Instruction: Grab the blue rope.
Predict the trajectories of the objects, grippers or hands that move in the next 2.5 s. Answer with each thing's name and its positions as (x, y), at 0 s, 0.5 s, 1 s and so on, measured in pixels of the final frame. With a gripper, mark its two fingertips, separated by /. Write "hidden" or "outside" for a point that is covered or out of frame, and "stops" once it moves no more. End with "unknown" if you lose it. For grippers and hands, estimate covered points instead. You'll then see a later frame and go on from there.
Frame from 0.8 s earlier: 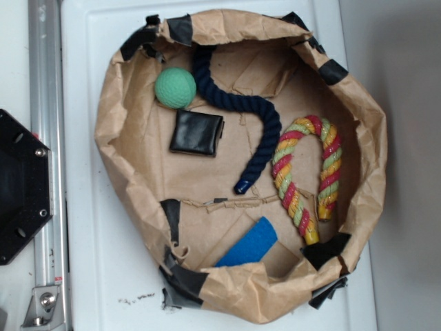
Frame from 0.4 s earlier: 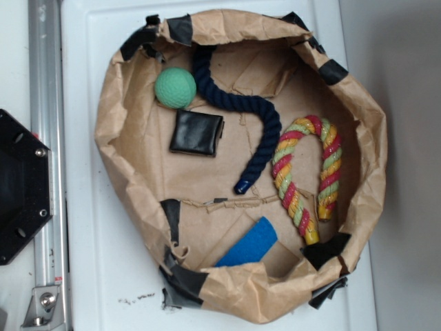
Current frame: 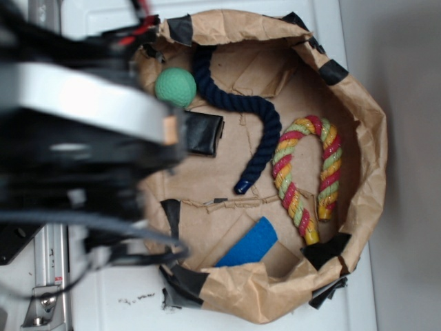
black robot gripper: (114, 210)/(131, 128) (184, 171)/(205, 97) (229, 144)/(250, 82) (235, 136)/(251, 89) (242, 128)/(252, 95) (247, 121)/(252, 101)

